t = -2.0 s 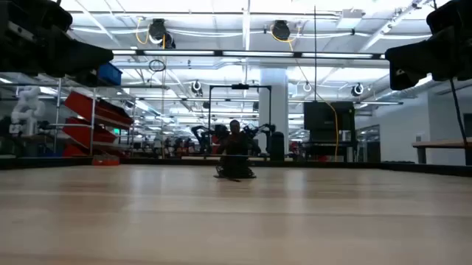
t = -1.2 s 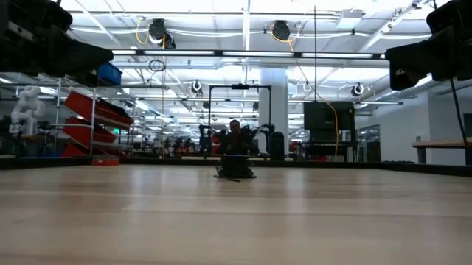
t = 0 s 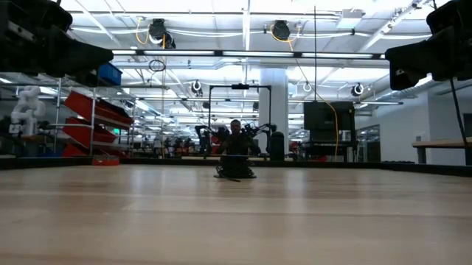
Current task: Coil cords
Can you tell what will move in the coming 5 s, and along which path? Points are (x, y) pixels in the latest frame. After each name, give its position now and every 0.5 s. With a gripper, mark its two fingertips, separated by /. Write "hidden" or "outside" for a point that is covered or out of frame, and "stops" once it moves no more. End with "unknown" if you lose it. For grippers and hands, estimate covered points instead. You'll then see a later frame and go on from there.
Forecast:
left gripper: (113, 57)/(112, 53) (113, 57)/(112, 53) (113, 57)/(112, 53) (113, 57)/(112, 53) (114, 56)/(113, 52) (114, 32)/(113, 30) (113, 0)/(111, 0) outside outside outside (208, 102)/(212, 99)
right gripper: (386, 57)/(386, 52) (386, 57)/(386, 52) (386, 57)/(386, 52) (386, 57)/(386, 52) (386, 57)/(386, 52) (386, 57)/(386, 52) (387, 51)/(388, 46) (391, 35)/(391, 30) (395, 19)/(395, 14) outside (350, 84)/(349, 79)

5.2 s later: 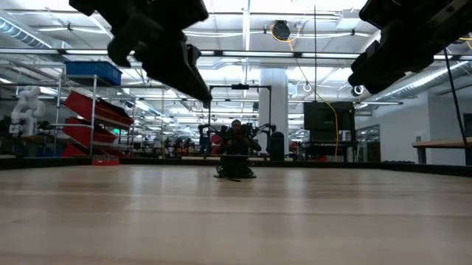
black cord spool: (235, 166) (235, 166) (235, 166) (235, 166) (235, 166) (237, 166) (241, 163) (245, 159) (252, 152) (261, 146) (265, 146)
black cord: (235, 171) (235, 171) (235, 171) (235, 171) (235, 171) (236, 170) (239, 168) (242, 165) (247, 160) (254, 156) (256, 157)
left gripper: (208, 102)/(212, 99) (215, 96)/(221, 88) (204, 120)/(214, 111) (208, 148)/(225, 135) (213, 162)/(233, 145) (219, 163)/(233, 148) (229, 159)/(237, 149) (236, 153)/(240, 147) (240, 145)/(244, 140) (247, 136)/(250, 131) (249, 134)/(252, 129)
right gripper: (350, 84)/(349, 79) (345, 78)/(343, 72) (328, 60)/(326, 53) (330, 65)/(328, 59) (330, 66)/(328, 60) (330, 67)/(328, 60) (330, 68)/(327, 61) (329, 69)/(327, 63) (323, 78)/(320, 72) (310, 102)/(308, 97) (297, 122)/(294, 117)

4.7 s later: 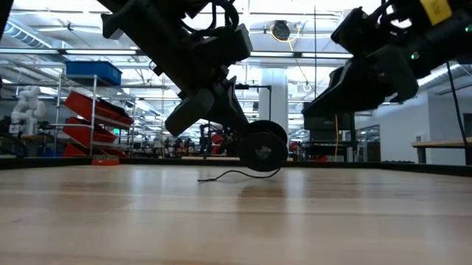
black cord spool: (263, 146) (265, 146) (273, 143) (277, 141) (281, 138) (284, 121) (285, 82) (288, 55) (291, 42) (292, 38) (292, 38)
black cord: (255, 156) (257, 157) (263, 154) (267, 152) (270, 151) (276, 134) (284, 93) (287, 70) (290, 58) (291, 55) (291, 54)
left gripper: (249, 134)/(251, 130) (250, 133)/(253, 129) (255, 130)/(258, 126) (259, 127)/(262, 123) (263, 125)/(266, 120) (261, 107)/(266, 101) (251, 66)/(261, 56) (254, 62)/(268, 51) (270, 79)/(260, 75) (279, 96)/(256, 95) (278, 105)/(262, 104)
right gripper: (304, 116)/(302, 112) (292, 126)/(289, 120) (290, 130)/(287, 124) (293, 130)/(291, 124) (297, 130)/(295, 124) (301, 116)/(299, 111) (306, 83)/(304, 77) (309, 60)/(308, 52) (312, 50)/(311, 40) stops

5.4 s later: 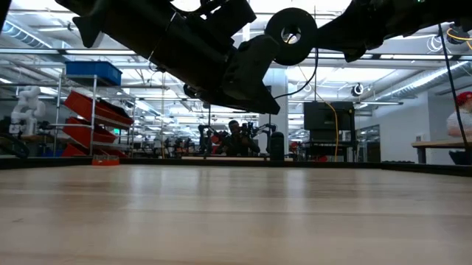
black cord: (291, 53) (291, 53) (293, 43) (277, 35) (250, 32) (223, 29) (274, 34) (325, 39) (345, 43) (344, 46) (344, 50)
left gripper: (278, 113)/(267, 111) (279, 112)/(276, 110) (318, 50)/(315, 47) (307, 20)/(306, 17) (249, 39)/(251, 35) (191, 58)/(195, 54) (204, 43)/(215, 33) (217, 27)/(236, 13) (234, 20)/(256, 4) (255, 18)/(276, 4) (276, 17)/(297, 4)

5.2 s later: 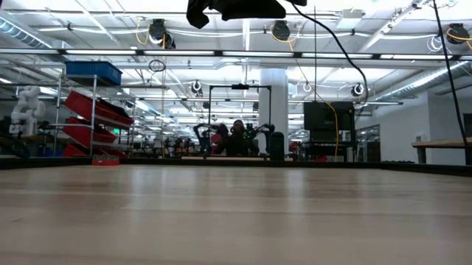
black cord: (344, 52) (323, 73) (325, 62) (375, 39) (329, 29) (291, 24) (258, 35) (279, 16) (358, 16) (329, 99) (332, 104)
left gripper: (284, 16)/(305, 4) (292, 13)/(301, 7) outside outside outside outside outside outside outside (314, 25)/(323, 18) outside

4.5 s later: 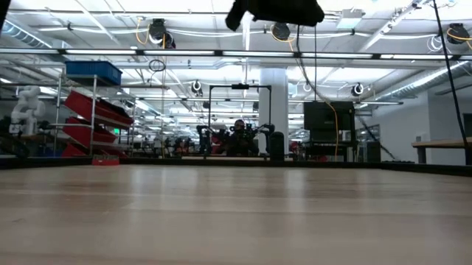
black cord: (329, 99) (332, 104) (314, 118) (298, 125) (293, 123) (287, 118) (336, 113) (345, 77) (217, 62) (196, 103) (247, 99)

